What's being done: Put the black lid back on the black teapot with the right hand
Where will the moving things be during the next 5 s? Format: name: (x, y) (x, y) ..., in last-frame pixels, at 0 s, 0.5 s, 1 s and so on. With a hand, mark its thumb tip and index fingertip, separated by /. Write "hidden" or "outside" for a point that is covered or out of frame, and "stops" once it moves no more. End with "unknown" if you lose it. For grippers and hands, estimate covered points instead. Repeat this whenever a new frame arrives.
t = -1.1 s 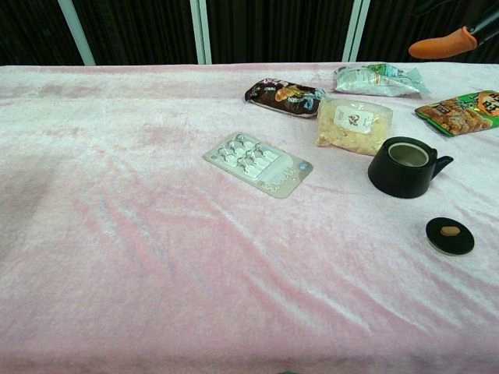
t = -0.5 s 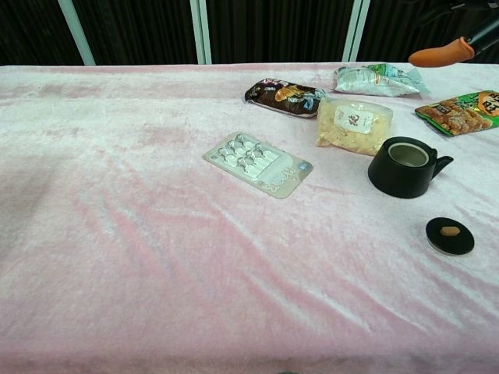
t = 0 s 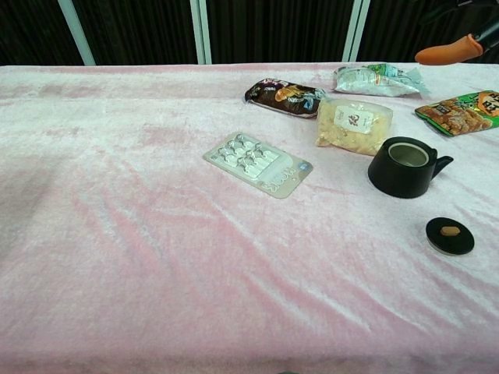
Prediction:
black lid with wooden knob: (450, 236) (450, 236) (450, 236) (450, 236) (450, 236) (450, 236) (449, 237) (445, 231) (450, 199) (444, 153) (420, 131)
right robot hand: (416, 58)/(421, 20) (453, 98)/(457, 55) (489, 177)/(472, 124) (474, 224)/(453, 183) (454, 233)/(445, 209) (450, 236)/(446, 220) (448, 236)/(447, 225) (445, 229)/(443, 220) (451, 196)/(450, 187) (446, 149)/(444, 140) (419, 126)/(418, 118)

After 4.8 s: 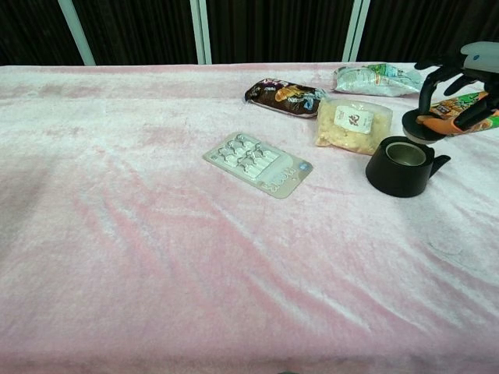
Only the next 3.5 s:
black lid with wooden knob: (424, 127) (414, 136) (412, 142) (410, 147) (407, 151) stops
right robot hand: (424, 122)/(423, 114) (412, 131)/(412, 124) (410, 137)/(410, 131) (408, 143)/(408, 136) (404, 148)/(404, 141) (403, 150)/(403, 143) (409, 146)/(395, 80) outside

